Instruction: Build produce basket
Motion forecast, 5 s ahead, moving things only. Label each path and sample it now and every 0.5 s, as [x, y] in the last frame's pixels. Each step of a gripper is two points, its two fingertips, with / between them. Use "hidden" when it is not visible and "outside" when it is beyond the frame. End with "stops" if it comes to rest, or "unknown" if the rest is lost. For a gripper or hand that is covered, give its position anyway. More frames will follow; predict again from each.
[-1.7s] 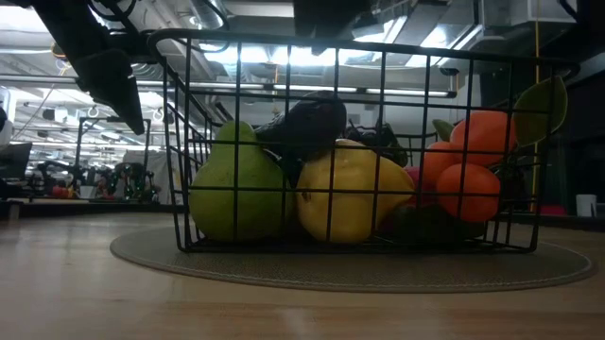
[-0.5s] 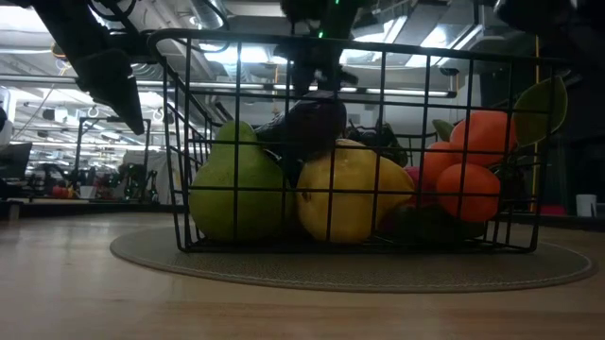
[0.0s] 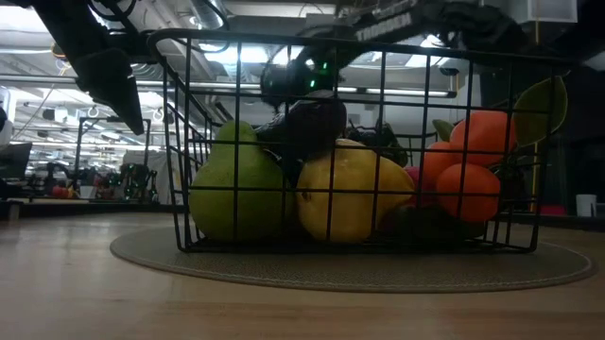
red chili pepper with green leaves: hidden hidden hidden hidden hidden hidden hidden [315, 104] [316, 76] [321, 59] [327, 44]
robot's right gripper: [297, 183]/[312, 182] [305, 202]/[317, 198] [301, 219]/[314, 217] [303, 220]/[310, 217] [292, 209]/[298, 207] [287, 206]/[287, 206] [308, 152]/[308, 152] [329, 106]/[329, 106] [324, 80]/[324, 80] [335, 55]/[335, 56] [338, 47]/[339, 47]

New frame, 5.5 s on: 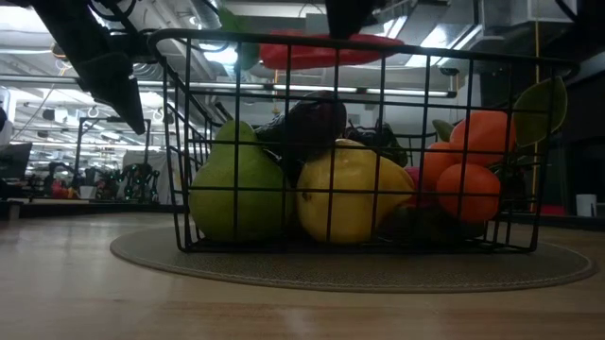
red chili pepper with green leaves: [318, 50] [316, 79] [314, 109] [313, 138] stops
robot's left gripper: [143, 130]/[143, 130] [143, 130]/[143, 130] [143, 130]/[143, 130] [143, 130]/[143, 130] [143, 130]/[143, 130] [143, 130]/[143, 130] [144, 130]/[144, 130] [157, 122]/[158, 122] [160, 116]/[161, 115] [159, 77]/[159, 75] [151, 61]/[148, 57]
robot's right gripper: [333, 53]/[334, 54] [329, 54]/[334, 61] [327, 52]/[331, 59] [298, 41]/[304, 49] [324, 44]/[326, 45] outside outside [415, 6]/[416, 15] [441, 15]/[434, 29] [446, 11]/[438, 27] [449, 8]/[440, 24]

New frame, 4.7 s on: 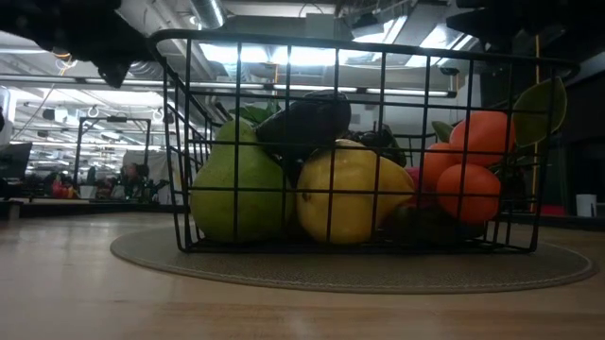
robot's left gripper: [161, 62]/[159, 59] [151, 75]/[149, 72] [152, 86]/[149, 82] stops
robot's right gripper: [446, 11]/[438, 27] [449, 8]/[440, 24] [449, 11]/[440, 27] [450, 13]/[441, 29] [450, 14]/[441, 31] [451, 25]/[442, 39] [463, 35]/[451, 49] [465, 30]/[454, 43] [476, 30]/[466, 43] [484, 36]/[473, 49] [478, 60]/[467, 71]

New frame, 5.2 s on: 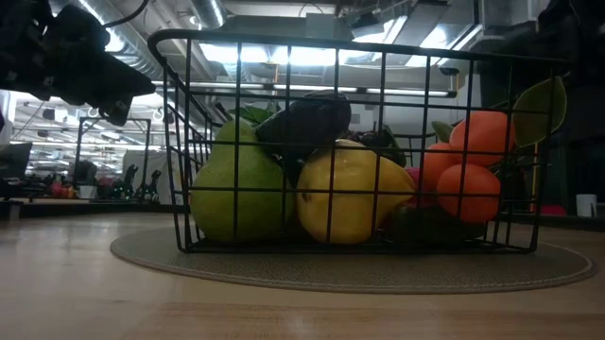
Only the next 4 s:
robot's right gripper: [478, 64]/[467, 74] [472, 95]/[462, 101] [463, 112]/[456, 115] [475, 115]/[463, 119] stops

